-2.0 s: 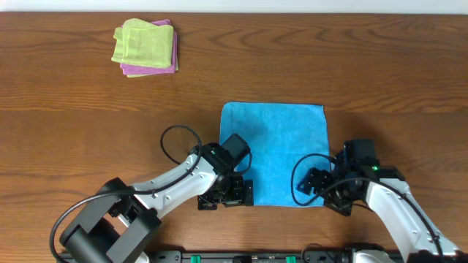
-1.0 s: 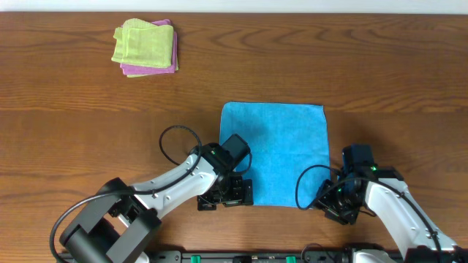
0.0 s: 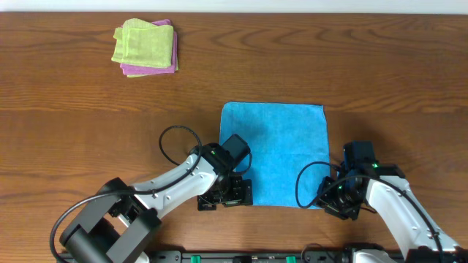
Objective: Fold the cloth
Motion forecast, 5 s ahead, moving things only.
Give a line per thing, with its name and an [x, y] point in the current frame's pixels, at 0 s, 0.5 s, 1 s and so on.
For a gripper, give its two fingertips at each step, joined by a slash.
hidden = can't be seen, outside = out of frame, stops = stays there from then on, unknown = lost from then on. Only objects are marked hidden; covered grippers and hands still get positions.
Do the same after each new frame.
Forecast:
robot's left gripper: [217, 207]/[249, 204] [217, 207]/[247, 204] [218, 204]/[241, 202] [221, 194]/[226, 193] [222, 193]/[223, 193] [222, 193]/[223, 193] [222, 193]/[223, 193] [222, 193]/[223, 193] [222, 193]/[223, 193] [231, 184]/[232, 184] [224, 174]/[224, 174]
robot's right gripper: [315, 203]/[325, 209] [318, 205]/[327, 211] [319, 206]/[326, 210] [319, 205]/[326, 210] [319, 205]/[326, 210] [315, 199]/[339, 216] [323, 197]/[336, 208] [320, 190]/[332, 200] [325, 194]/[325, 194] [325, 191]/[325, 191] [325, 185]/[325, 185]

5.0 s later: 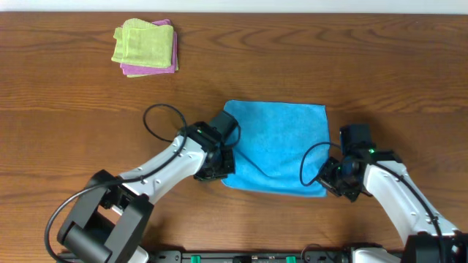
blue cloth: [276, 148] [276, 146] [277, 149] [277, 150] [276, 150] [276, 150] [276, 150] [276, 150] [274, 146] [272, 142] [269, 139]
robot's left gripper: [224, 174]/[224, 174] [223, 168]/[224, 168] [223, 168]/[224, 168] [228, 172]/[228, 172] [200, 179]/[232, 177] [209, 116]/[242, 117] [225, 119]/[254, 120] [227, 118]/[255, 119] [227, 112]/[254, 113] [227, 103]/[254, 103] [223, 101]/[251, 100]
robot's right gripper: [325, 185]/[325, 185] [328, 180]/[328, 180] [317, 179]/[337, 194] [321, 174]/[321, 174] [320, 166]/[320, 166] [312, 142]/[312, 142] [305, 131]/[305, 131] [310, 128]/[310, 128] [309, 122]/[309, 122] [311, 110]/[311, 110] [313, 108]/[313, 108]

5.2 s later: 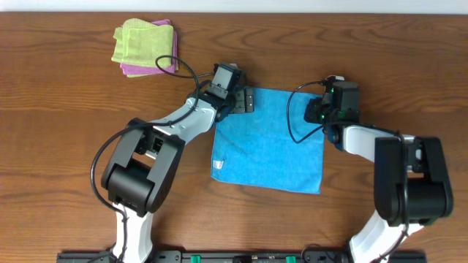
robot's left gripper: [222, 99]/[251, 98] [220, 93]/[249, 91] [214, 96]/[242, 94] [202, 102]/[233, 100] [180, 142]/[214, 144] [198, 167]/[230, 171] [197, 165]/[229, 168] [201, 164]/[232, 166] [208, 172]/[236, 170] [216, 175]/[230, 174] [219, 176]/[220, 176]
robot's right gripper: [312, 103]/[312, 103] [310, 91]/[310, 91] [302, 91]/[308, 92] [289, 111]/[319, 115] [292, 148]/[323, 153] [291, 180]/[319, 186] [294, 174]/[323, 181] [292, 163]/[319, 170] [293, 164]/[318, 170] [295, 164]/[318, 170] [302, 171]/[309, 173]

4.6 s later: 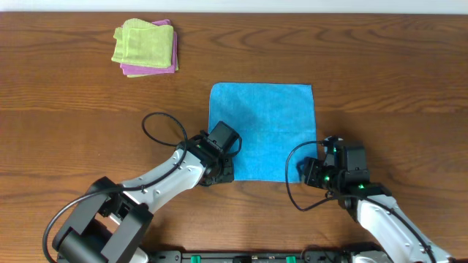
robot's left gripper: [217, 176]/[227, 175] [219, 176]/[220, 176] [219, 176]/[220, 176] [219, 176]/[220, 176] [218, 175]/[219, 175] [218, 175]/[219, 175] [218, 175]/[219, 175] [218, 175]/[219, 175] [218, 175]/[219, 175] [225, 167]/[226, 167] [221, 164]/[222, 164]
robot's right gripper: [298, 166]/[314, 171] [302, 172]/[309, 173] [288, 168]/[314, 178] [294, 177]/[317, 198] [289, 162]/[301, 183] [297, 176]/[302, 185] [303, 178]/[307, 184] [313, 178]/[313, 178] [311, 175]/[311, 175] [308, 177]/[308, 177] [314, 162]/[314, 162]

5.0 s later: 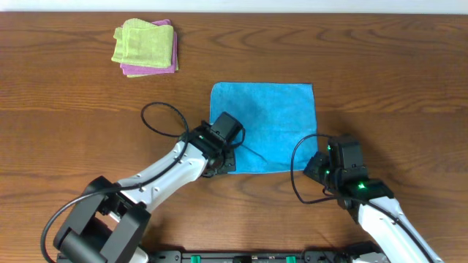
blue cloth: [263, 128] [264, 122] [265, 117] [266, 114] [266, 113] [267, 109] stops
robot's left gripper: [221, 164]/[222, 164] [219, 148]/[220, 148] [217, 137]/[218, 136] [216, 125]/[217, 125] [217, 115]/[218, 115] [211, 114]/[212, 114] [207, 113]/[208, 113] [208, 114]/[209, 114] [208, 114]/[209, 114] [209, 114]/[209, 114] [210, 130]/[219, 125]
robot's right gripper: [314, 162]/[314, 162] [315, 153]/[315, 153] [315, 146]/[315, 146] [317, 136]/[317, 136] [319, 124]/[319, 124] [322, 115]/[322, 115] [319, 105]/[319, 105] [316, 99]/[316, 99] [311, 81]/[311, 81] [296, 83]/[326, 91] [305, 79]/[338, 86]

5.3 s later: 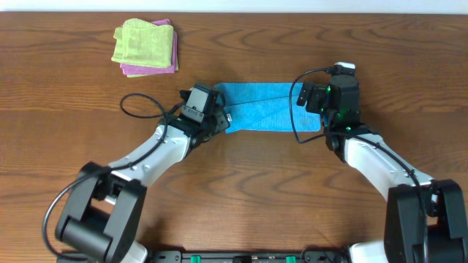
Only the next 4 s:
robot's left gripper: [215, 122]/[226, 116] [226, 121]/[232, 118] [227, 117]/[228, 117] [219, 104]/[221, 103] [213, 94]/[213, 94] [209, 112]/[223, 103] [219, 111]/[230, 104] [224, 113]/[235, 107] [229, 111]/[234, 108]
robot's right gripper: [305, 82]/[338, 89] [305, 83]/[338, 89] [305, 84]/[338, 90] [305, 88]/[338, 94] [300, 93]/[332, 98] stops

